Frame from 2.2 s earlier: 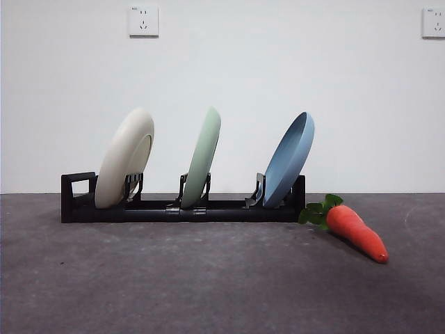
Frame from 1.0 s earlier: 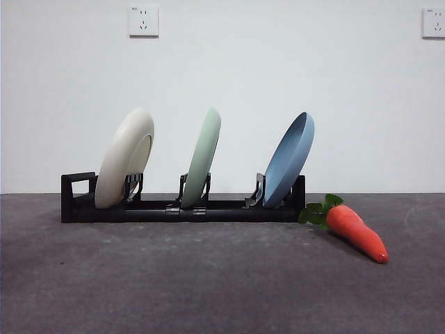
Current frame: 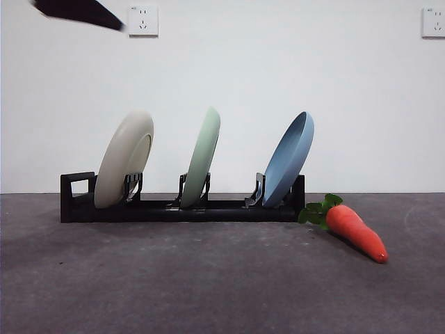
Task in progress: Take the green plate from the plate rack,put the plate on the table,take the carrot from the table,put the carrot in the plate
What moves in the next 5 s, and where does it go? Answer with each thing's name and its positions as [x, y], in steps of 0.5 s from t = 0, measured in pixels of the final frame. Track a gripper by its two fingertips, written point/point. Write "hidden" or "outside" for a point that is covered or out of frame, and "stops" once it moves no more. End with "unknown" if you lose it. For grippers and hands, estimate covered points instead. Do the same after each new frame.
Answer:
green plate: [201, 157] [201, 157] [201, 157] [202, 154] [191, 95] [146, 77] [164, 186] [183, 239] [186, 244] stops
left gripper: [123, 29]/[163, 0] [187, 114]/[234, 103] [203, 131]/[231, 128] [210, 123]/[223, 126] [198, 54]/[211, 57] [180, 46]/[184, 53] [188, 180]/[193, 192] [207, 234]/[217, 260] [218, 233]/[233, 269] outside outside
right gripper: outside outside outside outside outside outside outside outside outside [344, 160]/[408, 178] [323, 221]/[372, 221]

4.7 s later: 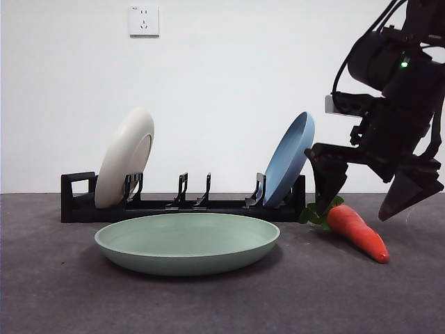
orange carrot with green leaves: [347, 227] [345, 228] [272, 172] [199, 213] [183, 231] stops
right gripper: [319, 216]/[381, 220] [327, 224]/[364, 223] [261, 170]/[290, 171] [190, 213]/[221, 213] [159, 184]/[226, 200] [266, 30]/[349, 93] outside outside outside outside outside

